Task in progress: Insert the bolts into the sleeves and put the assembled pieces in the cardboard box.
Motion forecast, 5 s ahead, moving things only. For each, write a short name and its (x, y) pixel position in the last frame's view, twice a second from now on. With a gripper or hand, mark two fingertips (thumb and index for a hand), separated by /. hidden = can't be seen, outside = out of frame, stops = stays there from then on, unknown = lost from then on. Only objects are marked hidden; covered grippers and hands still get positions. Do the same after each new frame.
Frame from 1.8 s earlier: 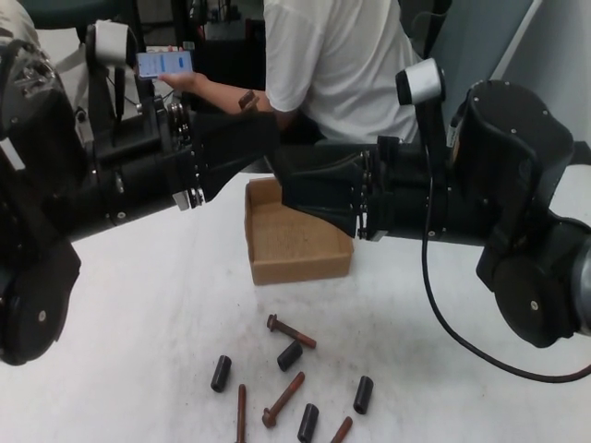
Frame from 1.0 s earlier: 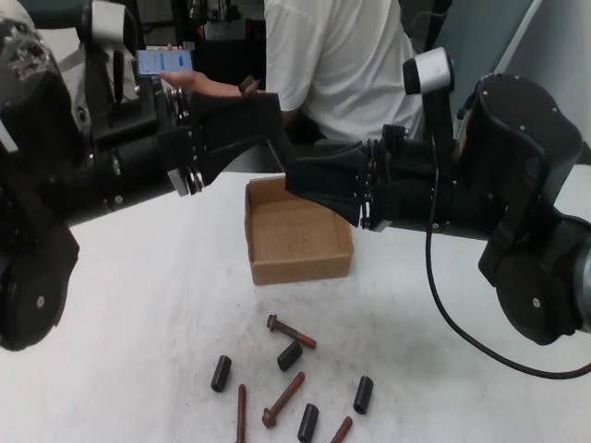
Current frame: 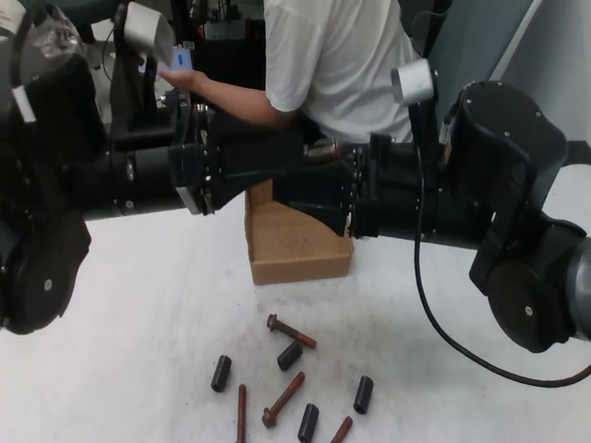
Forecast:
rusty bolt: (306, 156) (303, 158) (299, 156) (314, 147) (301, 172) (319, 187) (320, 209) (320, 228) (312, 183) (308, 186) (284, 259)
black sleeve: (303, 158) (301, 158) (303, 153) (320, 145) (307, 169) (323, 184) (325, 206) (325, 225) (317, 179) (313, 181) (286, 259)
left gripper: (304, 159)/(300, 142) (283, 162)/(280, 151) (266, 159)/(264, 150) (243, 210)/(241, 203) (236, 258)/(235, 252) stops
right gripper: (273, 188)/(280, 163) (281, 184)/(286, 162) (285, 178)/(290, 159) (303, 168)/(308, 151) (295, 189)/(298, 173) (312, 199)/(316, 186) (314, 222)/(317, 209) (314, 240)/(317, 227) (306, 196)/(310, 182) (303, 198)/(307, 185) (298, 197)/(315, 178)

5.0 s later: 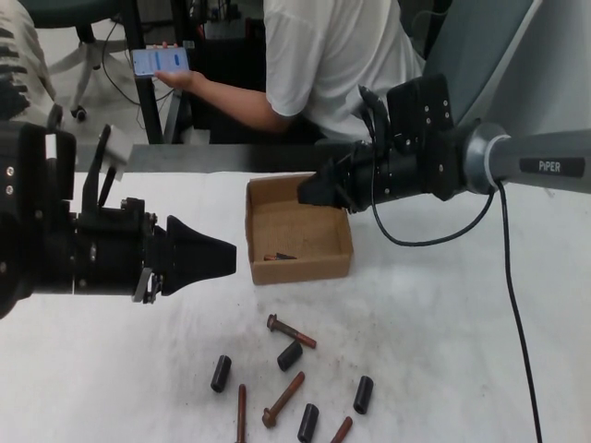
black sleeve: (221, 374) (221, 374) (221, 374) (221, 374) (221, 374) (221, 374) (221, 374) hidden hidden (230, 366) (233, 360)
left gripper: (236, 262)/(235, 256) (225, 260)/(224, 253) (200, 320)/(208, 306) (197, 366)/(206, 347) (210, 389)/(214, 366) (211, 390)/(218, 368) (219, 394)/(223, 369) (232, 390)/(227, 358) (240, 387)/(228, 353) (240, 387)/(227, 362) (241, 381)/(227, 360)
right gripper: (298, 197)/(315, 178) (307, 109)/(314, 95) (368, 160)/(367, 148) (381, 208)/(377, 197) (366, 241)/(362, 230) (366, 236)/(362, 223) (363, 237)/(359, 224) (362, 237)/(357, 224) (362, 236)/(357, 223) (362, 234)/(357, 221) (368, 247)/(363, 234)

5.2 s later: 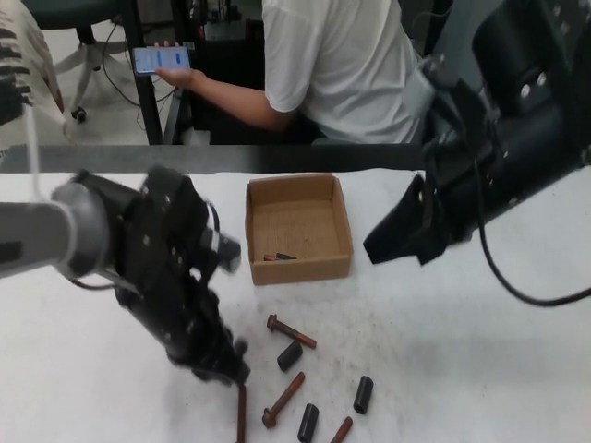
black sleeve: (235, 356) (219, 243) (207, 232) (204, 238) (204, 239) (204, 239) (203, 240) (202, 241) (200, 242) (207, 241) (222, 210)
rusty bolt: (291, 332) (291, 332) (291, 332) (291, 332) (291, 332) (290, 335) (288, 337) (286, 337) (284, 338) (276, 169) (271, 68)
left gripper: (242, 377)/(228, 356) (221, 287)/(213, 258) (209, 281)/(202, 251) (205, 288)/(199, 258) (205, 289)/(199, 258) (205, 290)/(199, 258) (204, 291)/(199, 259) (202, 293)/(197, 260) (200, 294)/(196, 261) (204, 289)/(202, 259) (219, 252)/(221, 228)
right gripper: (371, 257)/(367, 244) (349, 308)/(341, 297) (307, 304)/(286, 292) (299, 318)/(282, 304) (303, 340)/(288, 325) (294, 347)/(279, 330) (289, 350)/(273, 332) (289, 352)/(275, 333) (289, 354)/(276, 333) (276, 172)/(273, 156) (269, 62)/(272, 50)
hand on the left: (156, 70)/(166, 42) (156, 70)/(166, 42) (156, 71)/(166, 42) (156, 70)/(166, 42) (156, 70)/(166, 42) (155, 70)/(165, 42) (155, 71)/(165, 42) (154, 72)/(164, 43) (153, 73)/(163, 44) (156, 63)/(162, 40) (158, 58)/(161, 39)

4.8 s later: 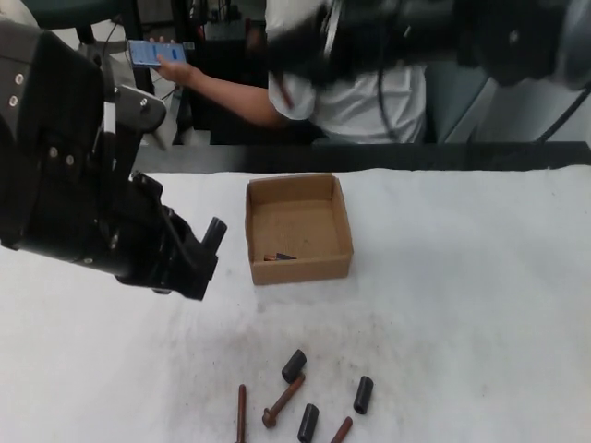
black sleeve: (211, 240) (240, 166) (248, 114) (247, 165) (252, 165) (254, 150) (257, 159) (257, 159) (252, 145) (263, 145) (261, 143)
rusty bolt: (271, 68) hidden (353, 6) (278, 59) (262, 65) (264, 69) (288, 23) (284, 17) (267, 29) (248, 41) (248, 43)
left gripper: (206, 286)/(206, 258) (239, 200)/(244, 185) (256, 150)/(250, 138) (258, 196)/(251, 184) (262, 199)/(255, 184) (263, 191)/(255, 167) (265, 198)/(257, 173) (266, 199)/(258, 174) (262, 185)/(254, 162) (273, 185)/(264, 163) (272, 183)/(263, 162)
right gripper: (269, 62)/(272, 50) outside outside (273, 46)/(280, 33) (257, 51)/(264, 37) (258, 54)/(266, 40) outside (280, 0)/(286, 0) (261, 11)/(268, 2) (243, 23)/(251, 9) (243, 25)/(251, 12)

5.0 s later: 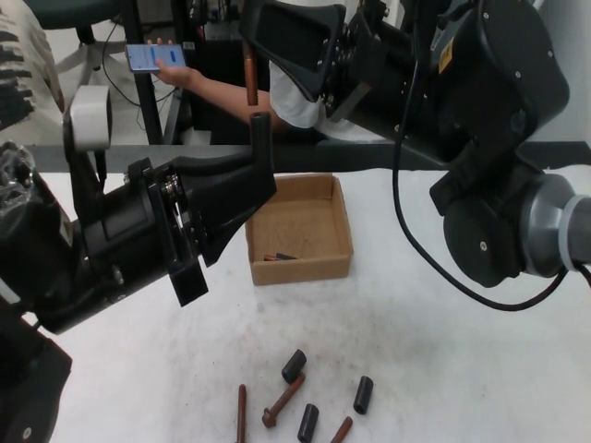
black sleeve: (261, 143) (256, 139) (254, 137) (255, 136) (255, 137) (255, 139) (252, 137) (254, 141) (247, 134) stops
rusty bolt: (248, 43) (254, 43) (257, 42) (257, 42) (253, 47) (244, 59) (250, 67) (252, 79) (244, 94) (243, 107) (246, 128)
left gripper: (272, 183)/(263, 162) (267, 179)/(258, 158) (266, 177)/(256, 155) (266, 176)/(257, 155) (268, 176)/(258, 155) (269, 178)/(258, 157) (262, 176)/(254, 156) (264, 181)/(256, 161) (258, 174)/(249, 153) stops
right gripper: (243, 25)/(251, 12) (249, 25)/(256, 11) (251, 25)/(258, 11) (250, 25)/(258, 11) (247, 31)/(254, 17) (237, 46)/(246, 31) (246, 59)/(253, 44) (248, 71)/(254, 54) (249, 81)/(253, 60) (251, 76)/(257, 55) (273, 58)/(280, 37)

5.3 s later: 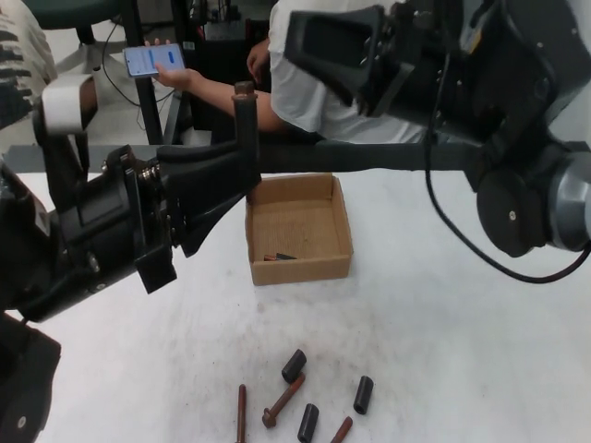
black sleeve: (247, 127) (259, 136) (275, 148) (276, 180) (276, 212) (276, 238) stops
rusty bolt: (248, 141) (259, 149) (272, 158) (273, 188) (273, 218) (273, 242) stops
smartphone: (154, 59) (156, 53) (159, 46) (159, 46) (159, 46) (160, 47) (158, 49) stops
left gripper: (257, 173)/(248, 150) (265, 176)/(258, 156) (275, 181)/(271, 163) (278, 206)/(272, 190) (282, 232)/(273, 217) (279, 252)/(270, 238) (249, 251)/(251, 238) (220, 251)/(232, 237) (211, 271)/(226, 257) (207, 297)/(224, 281) (204, 317)/(223, 301)
right gripper: (286, 47)/(294, 26) (308, 27)/(318, 6) (324, 23)/(335, 5) (368, 74)/(376, 52) (411, 124)/(418, 100) (449, 151)/(454, 127) (465, 82)/(472, 69) (482, 14)/(490, 12) (465, 106)/(465, 90) (441, 240)/(429, 202) (422, 346)/(400, 292)
hand on the left: (157, 65)/(157, 40) (158, 57)/(161, 35) (160, 50)/(164, 30) (159, 49)/(164, 31) (158, 49)/(164, 32) (158, 49)/(165, 33) (157, 55)/(165, 34) (155, 62)/(166, 35) (154, 64)/(164, 35) stops

